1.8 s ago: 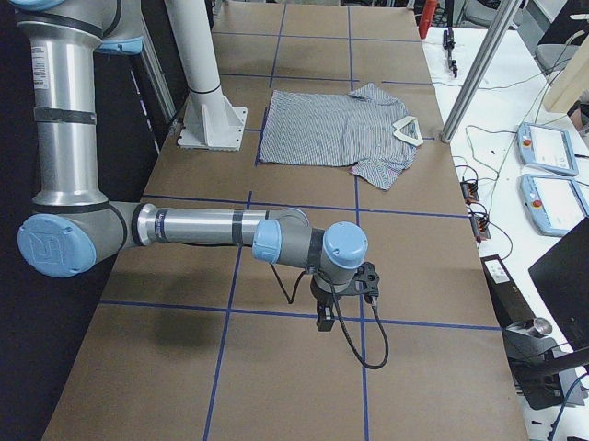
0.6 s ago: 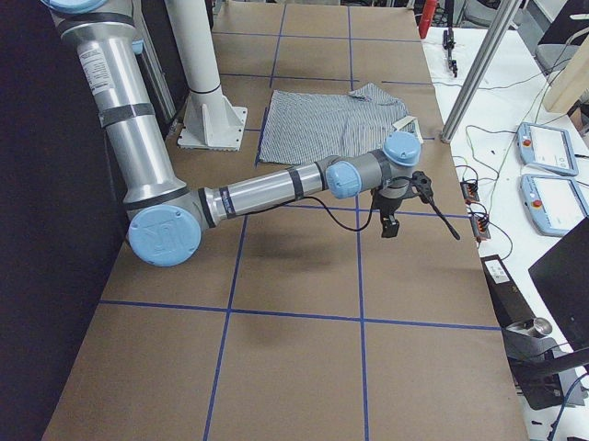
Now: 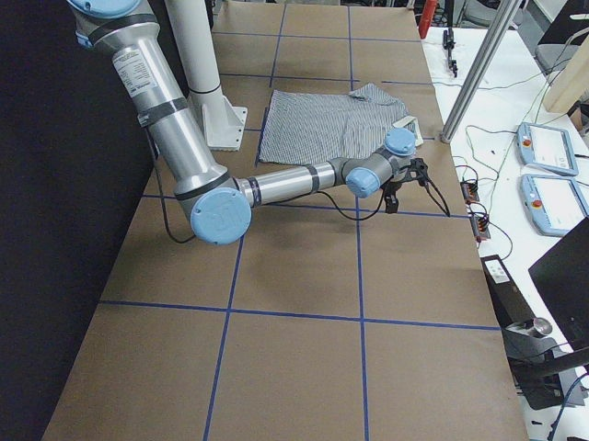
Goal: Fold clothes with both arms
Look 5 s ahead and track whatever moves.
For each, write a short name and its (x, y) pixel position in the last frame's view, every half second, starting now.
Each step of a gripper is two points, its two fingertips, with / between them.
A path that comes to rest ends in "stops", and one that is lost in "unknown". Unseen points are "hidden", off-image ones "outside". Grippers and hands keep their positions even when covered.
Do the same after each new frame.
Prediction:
robot's right gripper: (382, 189)/(388, 211) (377, 185)/(382, 205) (380, 177)/(386, 195) (382, 176)/(388, 194) (381, 181)/(386, 197) (381, 183)/(385, 194) (384, 184)/(384, 185) (380, 154)/(380, 154) (377, 138)/(377, 138) (385, 136)/(385, 136) (383, 130)/(385, 134)

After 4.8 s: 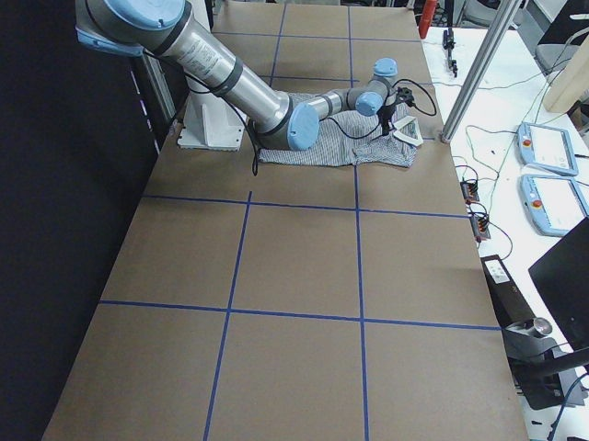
robot's left gripper: outside/(358, 4) (366, 7)/(363, 14) (365, 45)/(367, 52) (369, 72)/(373, 80) (369, 80)/(373, 90) (368, 83)/(372, 92) (368, 83)/(371, 91) (370, 86)/(371, 90) (375, 83)/(375, 83) (378, 89)/(378, 89) (380, 108)/(380, 108)
robot's right gripper: (385, 135)/(385, 135) (374, 120)/(379, 132) (360, 112)/(363, 129) (356, 116)/(359, 133) (356, 117)/(360, 134) (357, 118)/(360, 135) stops

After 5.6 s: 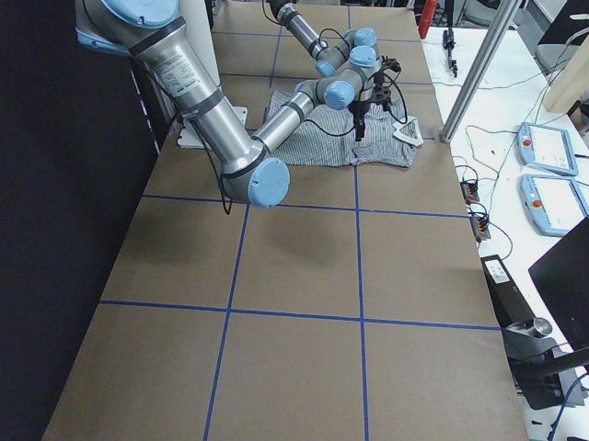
robot's left gripper: (378, 107)/(384, 113) (368, 95)/(374, 102) (348, 67)/(350, 76) (339, 54)/(339, 62) (339, 53)/(339, 61) (339, 53)/(339, 62) (340, 53)/(339, 61) (340, 53)/(339, 61) (340, 53)/(340, 61) (340, 53)/(340, 61) (332, 54)/(334, 62)
robot's right gripper: (355, 124)/(358, 141) (344, 123)/(345, 140) (308, 126)/(306, 144) (282, 135)/(279, 152) (271, 147)/(268, 162) (267, 150)/(264, 165) (266, 151)/(263, 166) (265, 154)/(262, 167) (265, 159)/(264, 164) (264, 160)/(264, 160) (265, 152)/(265, 153)

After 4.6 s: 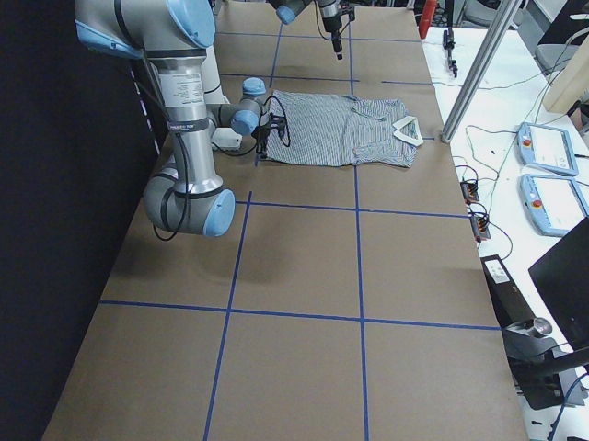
robot's left gripper: (340, 53)/(340, 61) (324, 56)/(327, 64) (294, 74)/(299, 81) (279, 85)/(285, 93) (275, 88)/(280, 96) (275, 88)/(280, 96) (276, 91)/(279, 97) (277, 95)/(278, 97) (277, 94)/(277, 95) (273, 90)/(273, 90) (258, 79)/(258, 79)
robot's right gripper: (264, 158)/(264, 158) (265, 151)/(265, 151) (267, 148)/(267, 148) (268, 147)/(268, 147) (268, 147)/(268, 147) (268, 147)/(268, 147) (268, 146)/(268, 147) (268, 146)/(268, 146) (268, 145)/(268, 145) (260, 140)/(260, 140) (247, 135)/(247, 135)

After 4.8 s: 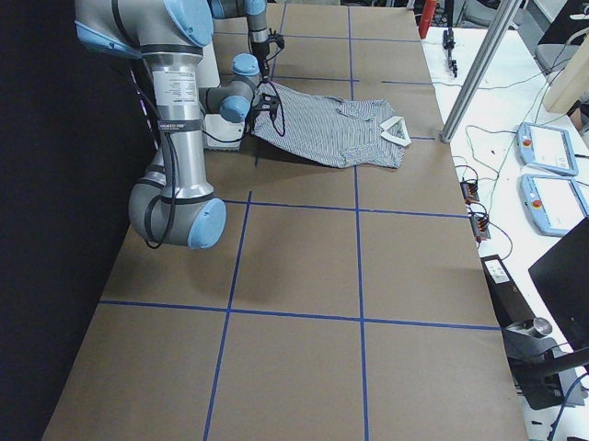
striped polo shirt: (329, 127) (328, 129) (326, 130) (335, 130) (344, 129) (349, 129) (354, 129) stops
robot's left gripper: (266, 84)/(266, 85) (253, 79)/(253, 79) (277, 80)/(277, 81) (313, 75)/(313, 75) (343, 77)/(343, 77) (360, 85)/(360, 85) (367, 87)/(367, 87) (369, 88)/(369, 88) (369, 87)/(371, 89) (368, 78)/(373, 87) (366, 74)/(372, 82)
robot's right gripper: (252, 136)/(252, 136) (246, 135)/(246, 135) (283, 136)/(283, 137) (326, 141)/(326, 141) (359, 145)/(359, 145) (384, 147)/(384, 147) (398, 148)/(398, 149) (396, 147)/(396, 147) (392, 147)/(393, 151) (375, 142)/(378, 159) (346, 148)/(344, 167)

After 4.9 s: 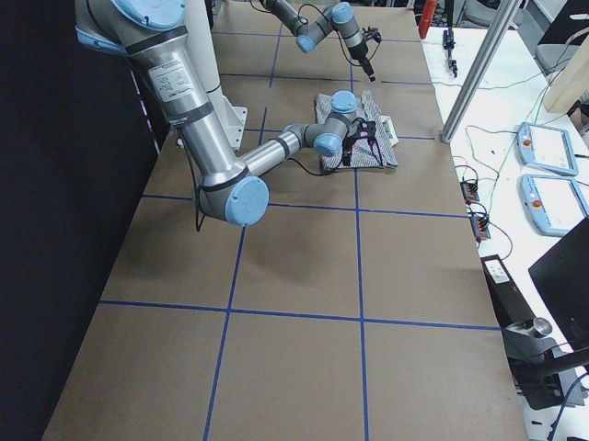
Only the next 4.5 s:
striped polo shirt: (356, 131) (356, 131) (356, 132) (342, 139) (327, 146) (303, 153) (293, 155) stops
robot's left gripper: (367, 74)/(372, 83) (365, 71)/(370, 79) (364, 71)/(370, 79) (365, 71)/(370, 79) (364, 71)/(369, 79) (360, 75)/(366, 82) (347, 85)/(352, 92) (302, 103)/(309, 111) (285, 112)/(291, 120) (289, 113)/(293, 118)
robot's right gripper: (350, 146)/(348, 165) (335, 154)/(333, 172) (330, 163)/(330, 168) (322, 165)/(322, 165) (285, 171)/(285, 171) (251, 171)/(251, 171) (237, 167)/(237, 170) (253, 147)/(251, 166) (268, 139)/(266, 160) (271, 137)/(268, 158)

